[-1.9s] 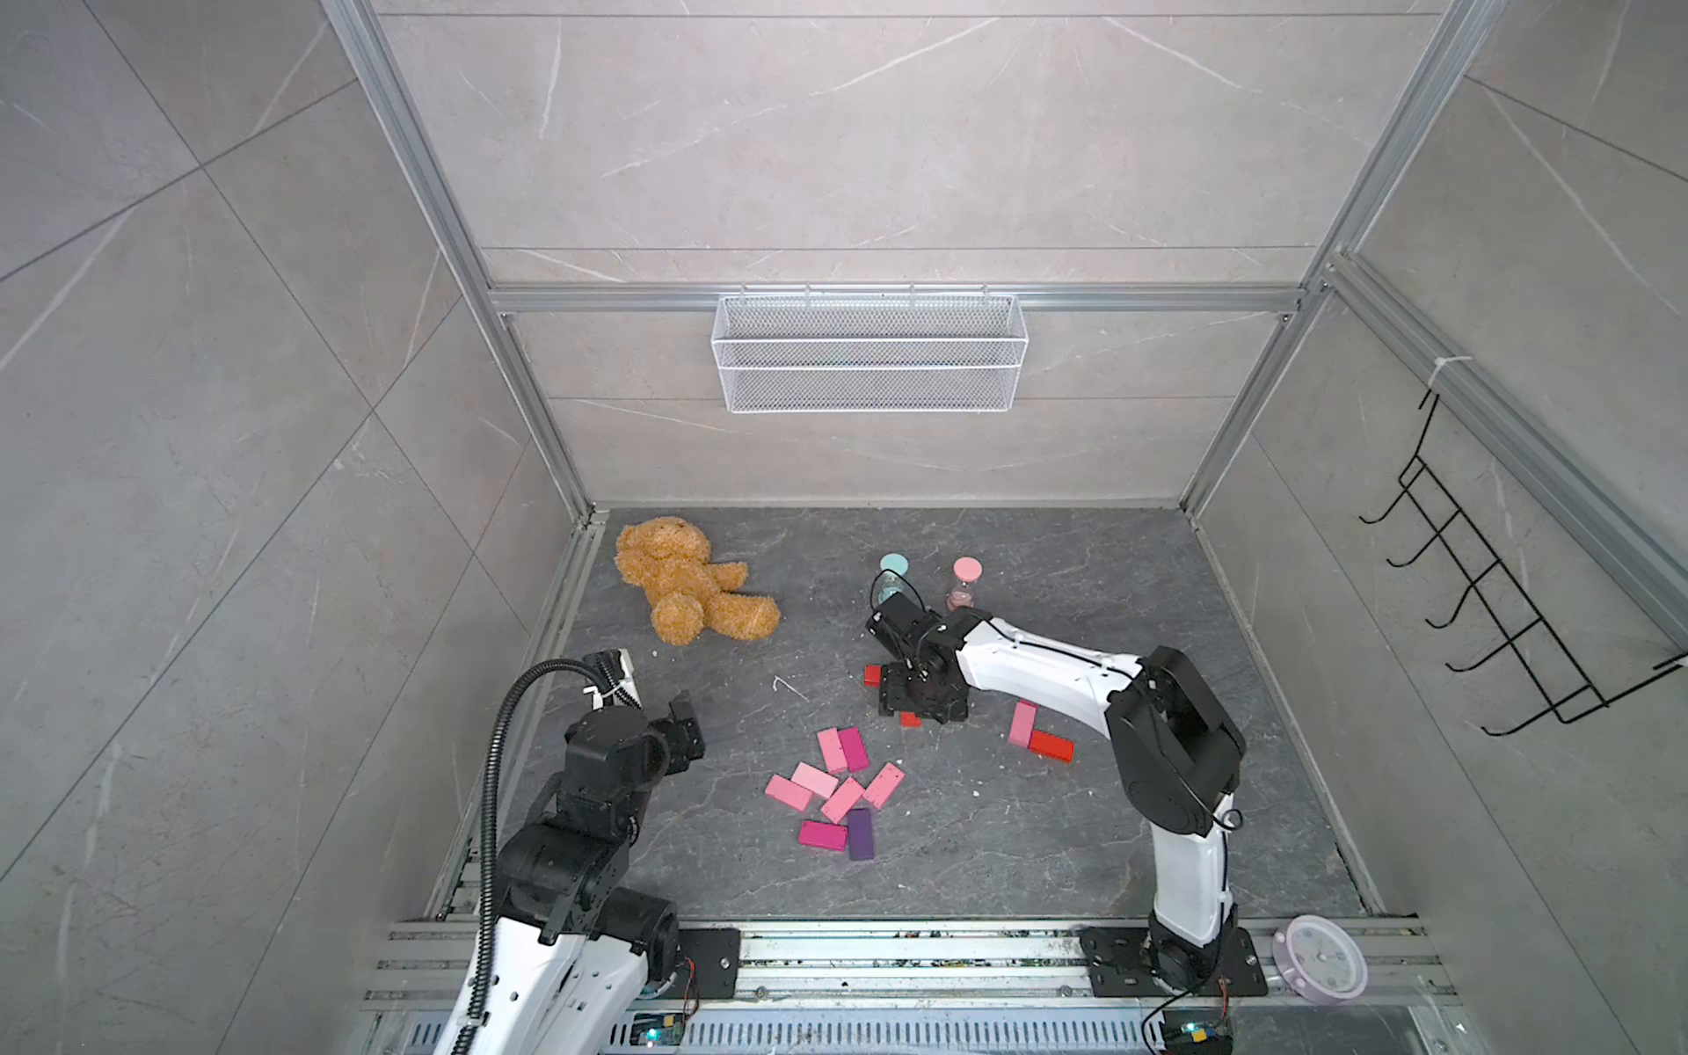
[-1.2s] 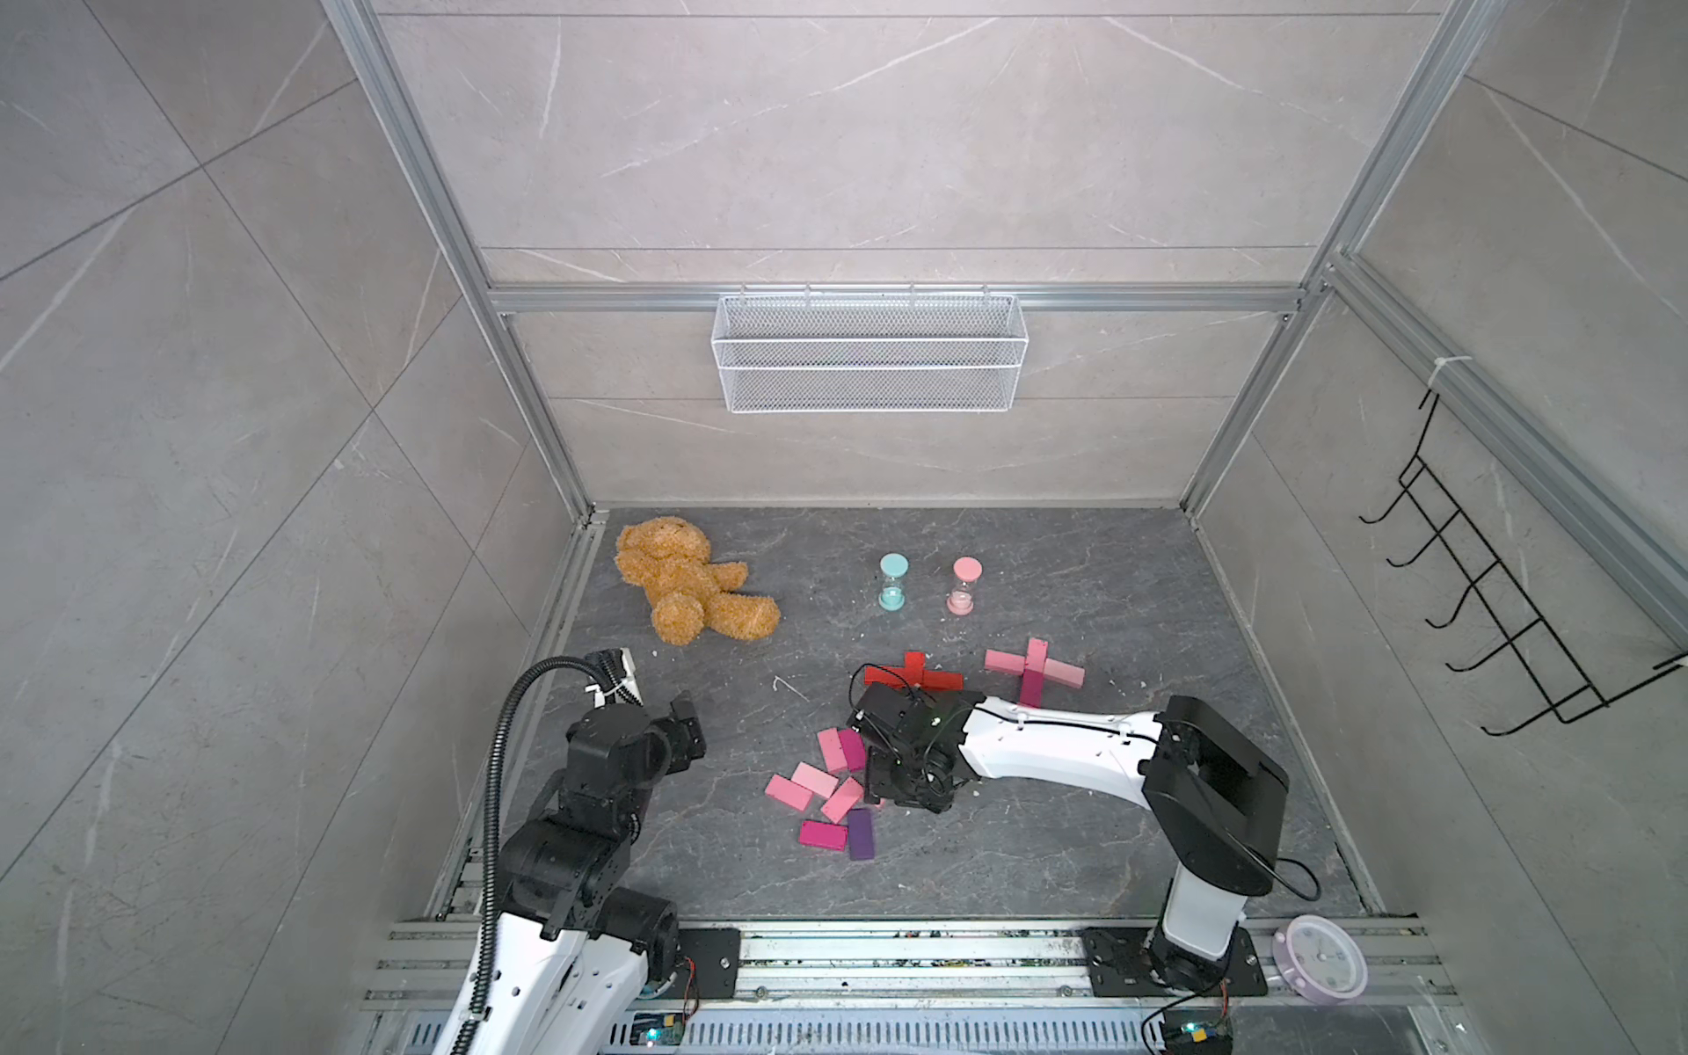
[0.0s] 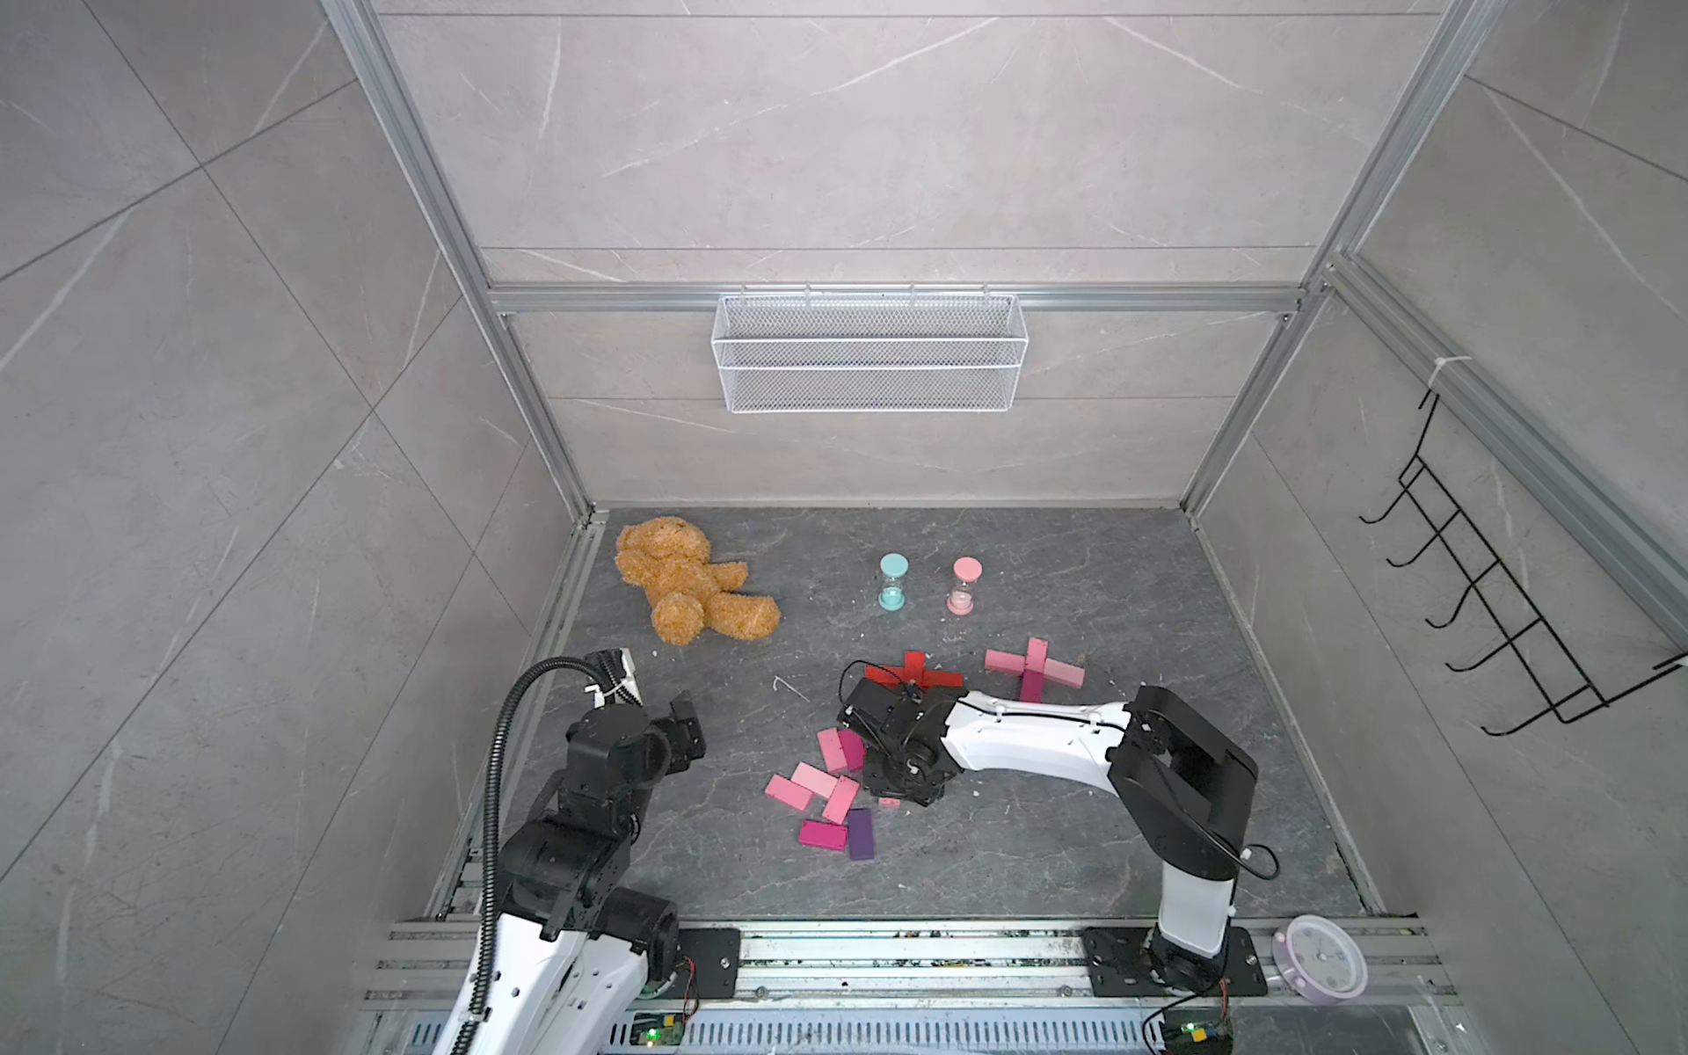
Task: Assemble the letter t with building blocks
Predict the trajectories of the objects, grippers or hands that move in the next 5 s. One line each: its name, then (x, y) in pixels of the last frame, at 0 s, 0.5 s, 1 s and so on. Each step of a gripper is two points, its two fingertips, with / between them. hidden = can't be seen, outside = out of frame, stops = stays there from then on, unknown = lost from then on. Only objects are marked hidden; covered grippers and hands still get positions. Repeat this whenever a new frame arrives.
pink block: (894, 786) (915, 770) (920, 760) (916, 755) stops
robot's right gripper: (881, 783)/(902, 786) (904, 768)/(924, 770) (909, 758)/(930, 760) (905, 754)/(927, 756) stops

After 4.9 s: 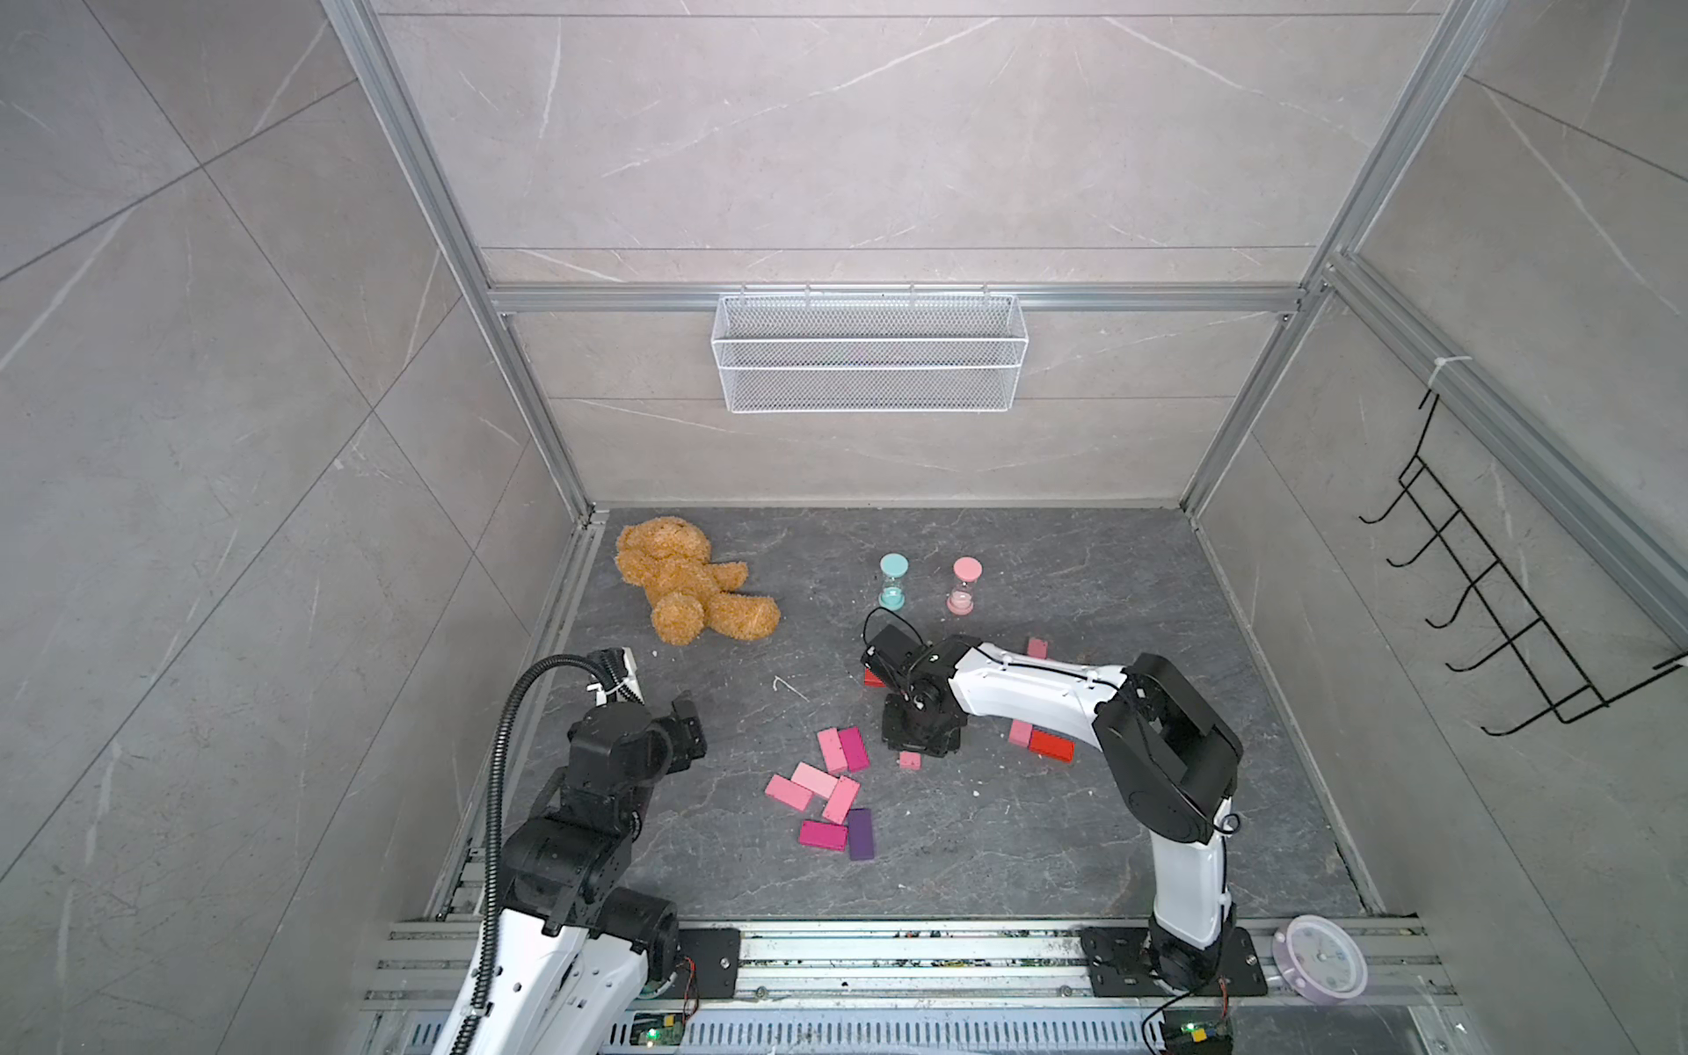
purple block: (860, 833) (860, 833) (860, 833) (860, 833) (860, 833) (860, 833) hidden hidden hidden hidden (957, 760)
robot's right gripper: (898, 744)/(922, 747) (899, 742)/(922, 746) (898, 741)/(921, 745) (893, 739)/(924, 744) (886, 737)/(931, 739) (870, 816)/(911, 798) (849, 851)/(885, 837) (847, 847)/(877, 836) (867, 831)/(886, 821) (919, 789)/(928, 768) (964, 771)/(965, 750)

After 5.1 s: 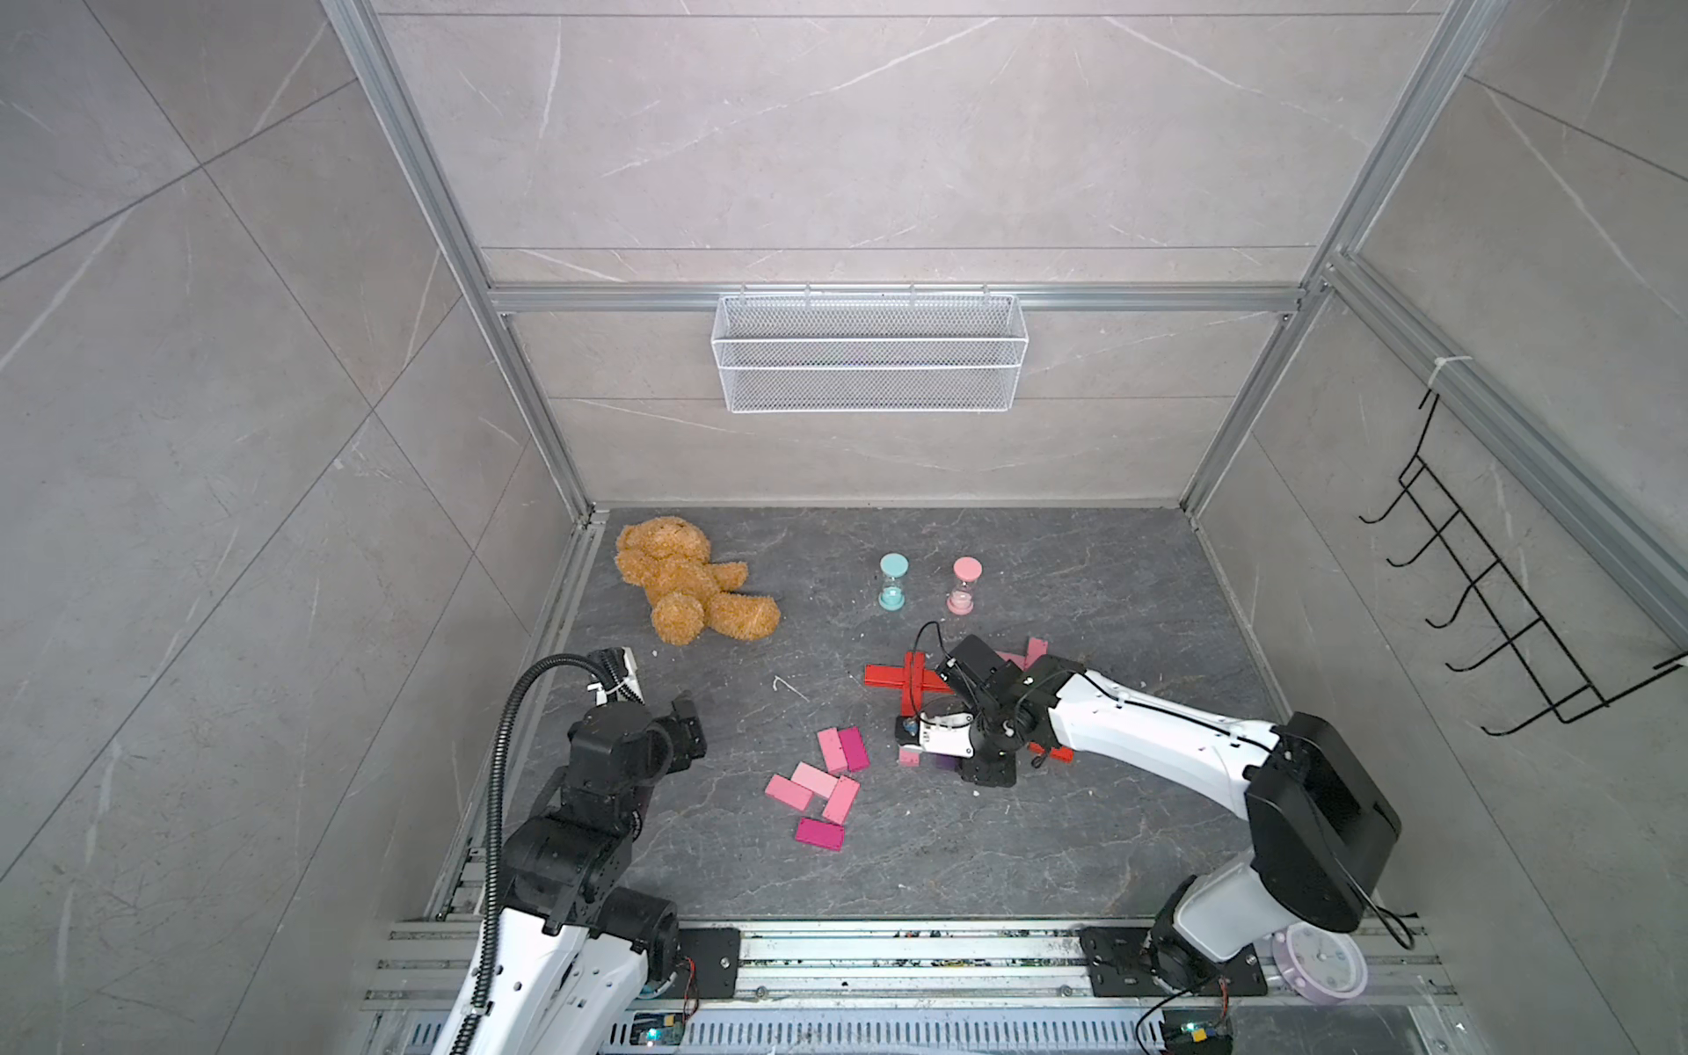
robot's right gripper: (963, 773)/(964, 751) (954, 768)/(953, 747) (944, 763)/(943, 743) (947, 770)/(946, 750) (944, 771)/(944, 751) (944, 771)/(944, 751) (943, 771)/(944, 751) (943, 773)/(944, 749) (942, 792)/(944, 730) (944, 781)/(948, 718) (952, 703)/(971, 638)

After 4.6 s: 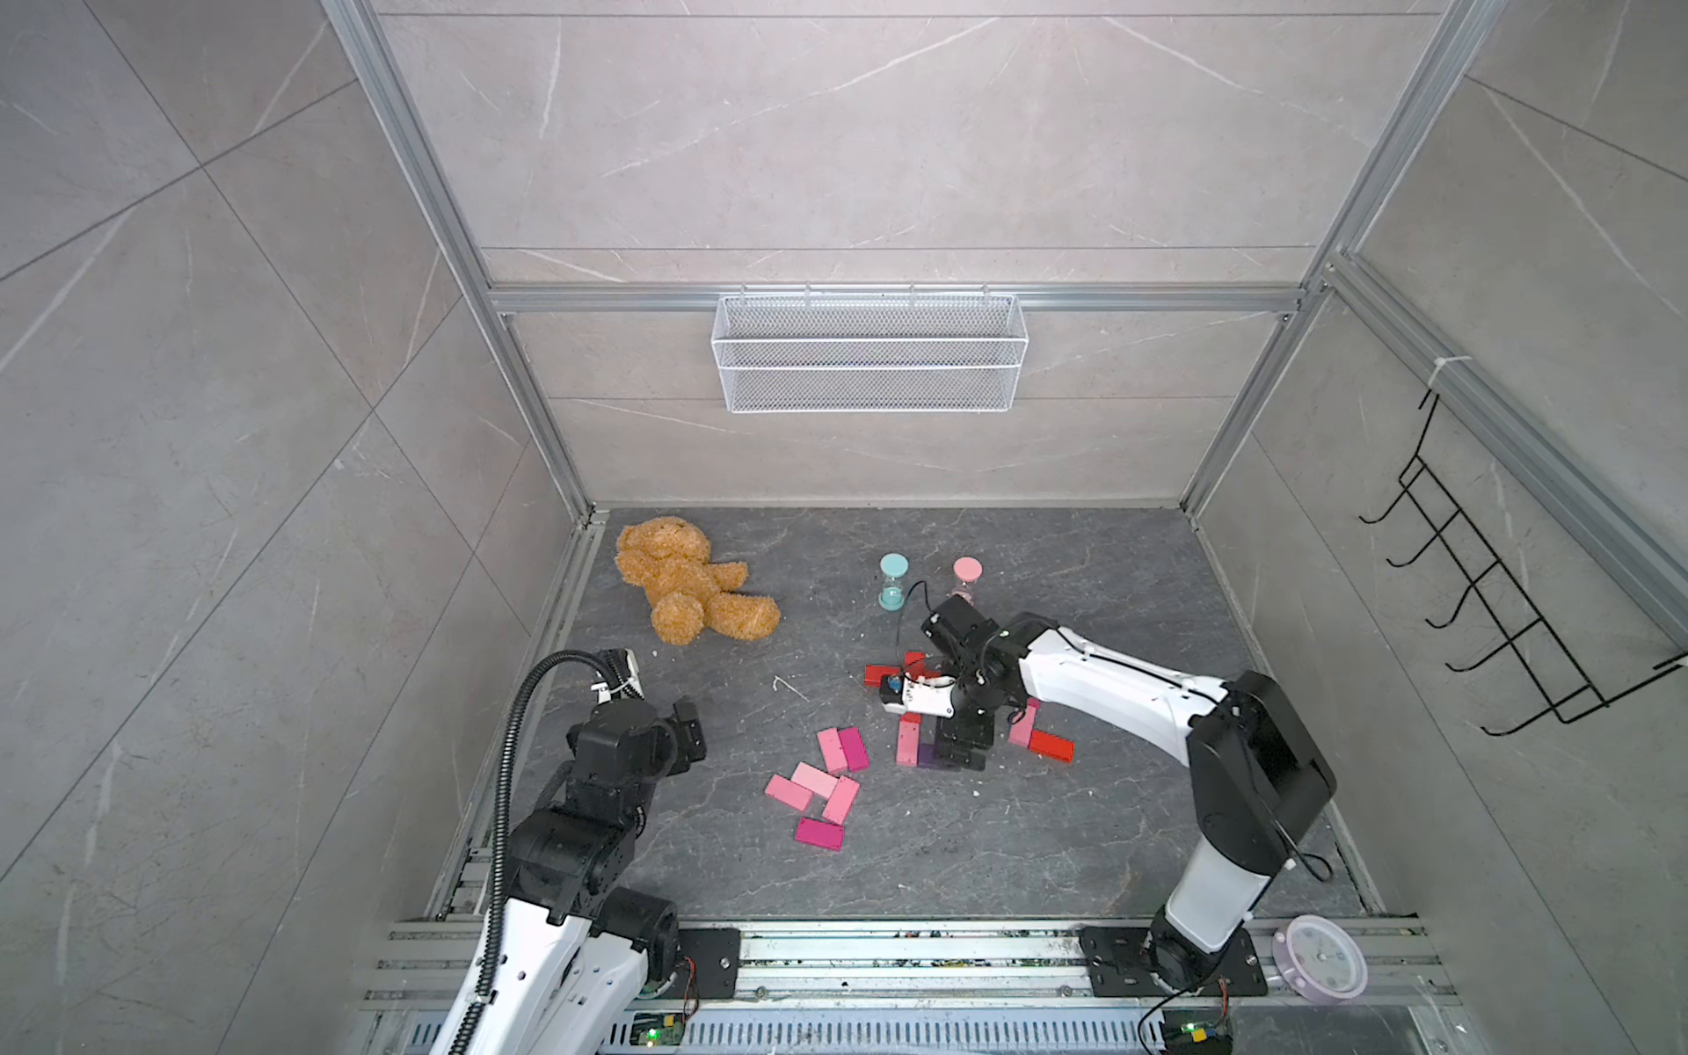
robot's left gripper: (616, 719)/(686, 702) (620, 720)/(690, 705) (639, 723)/(702, 710) (697, 731)/(752, 720) (766, 729)/(818, 726) (798, 735)/(842, 732) (804, 742)/(838, 739) (815, 743)/(845, 739) (818, 740)/(846, 737) (809, 749)/(838, 745) (804, 760)/(827, 757)
robot's right gripper: (943, 765)/(948, 701) (956, 682)/(985, 623) (957, 651)/(997, 602) (974, 645)/(1024, 603) (991, 621)/(1052, 588) (1007, 613)/(1074, 593) stops

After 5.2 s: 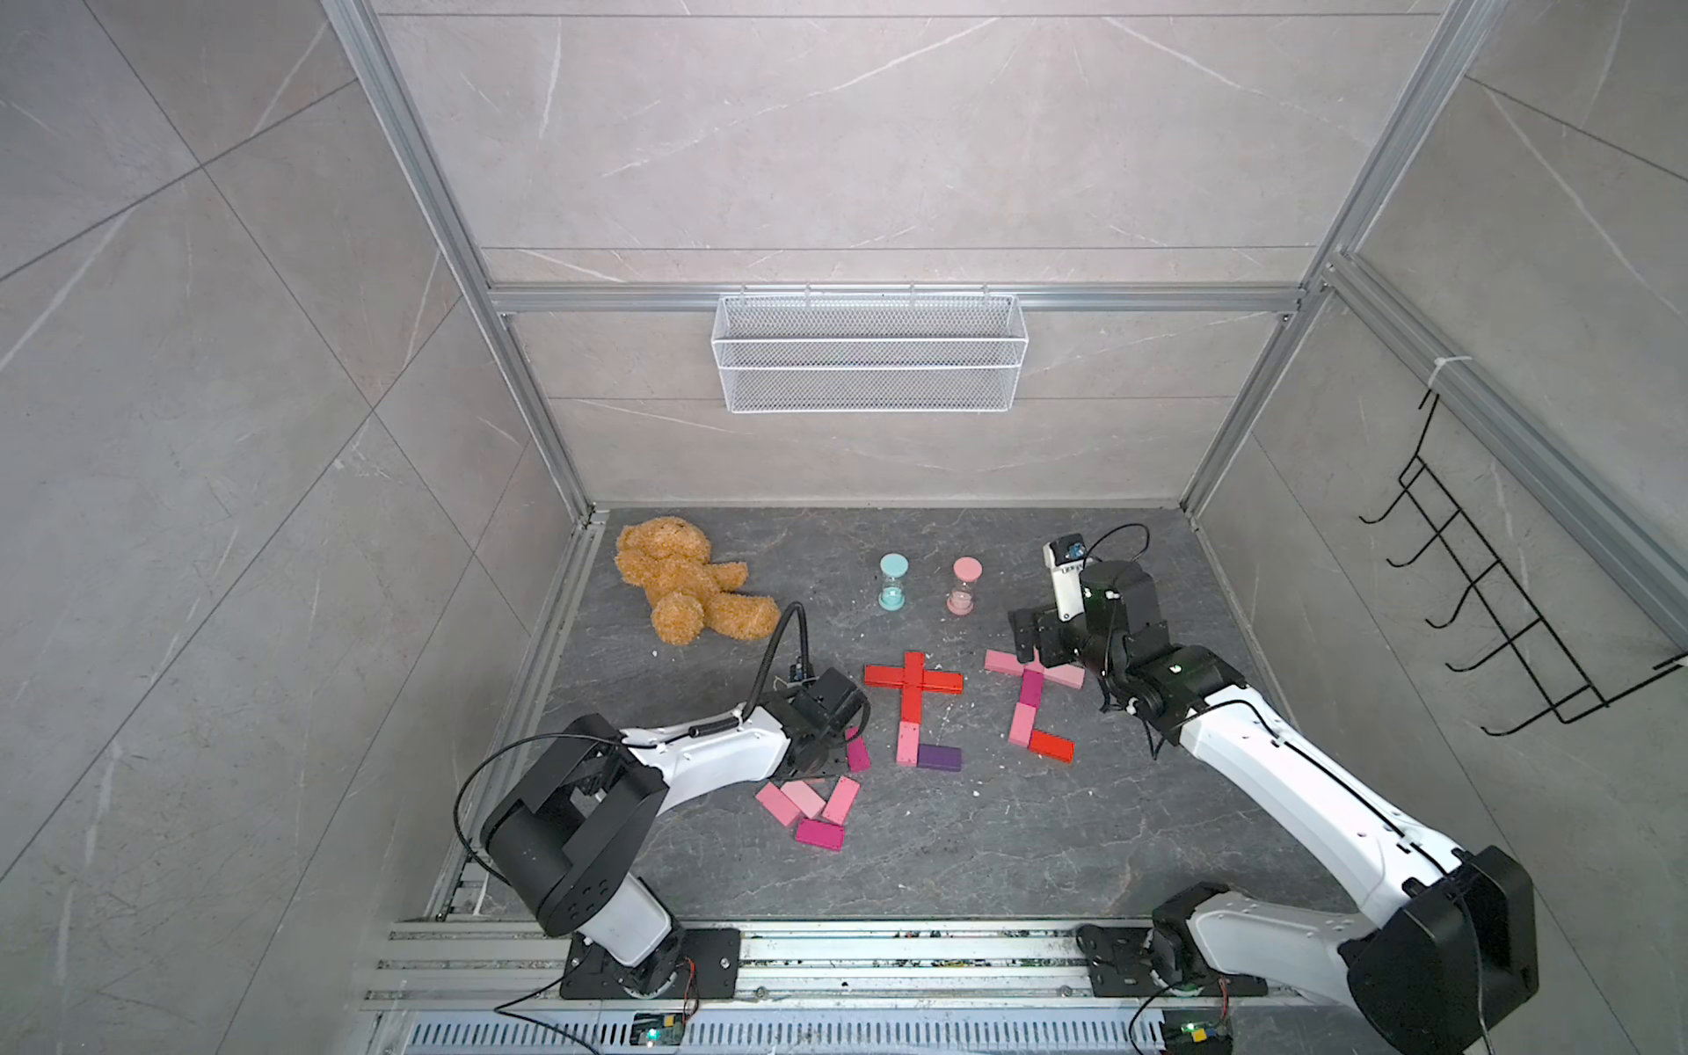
robot's left gripper: (804, 757)/(823, 754) (768, 710)/(786, 707) (777, 681)/(795, 679) (780, 678)/(797, 677) (773, 681)/(803, 679) (757, 679)/(807, 676) (802, 719)/(854, 719) (830, 758)/(873, 755) (848, 747)/(871, 744) (827, 746)/(845, 746) (773, 682)/(789, 690)
robot's right gripper: (1011, 615)/(1078, 599) (1008, 628)/(1070, 613) (1011, 641)/(1073, 625) (1012, 646)/(1074, 631) stops

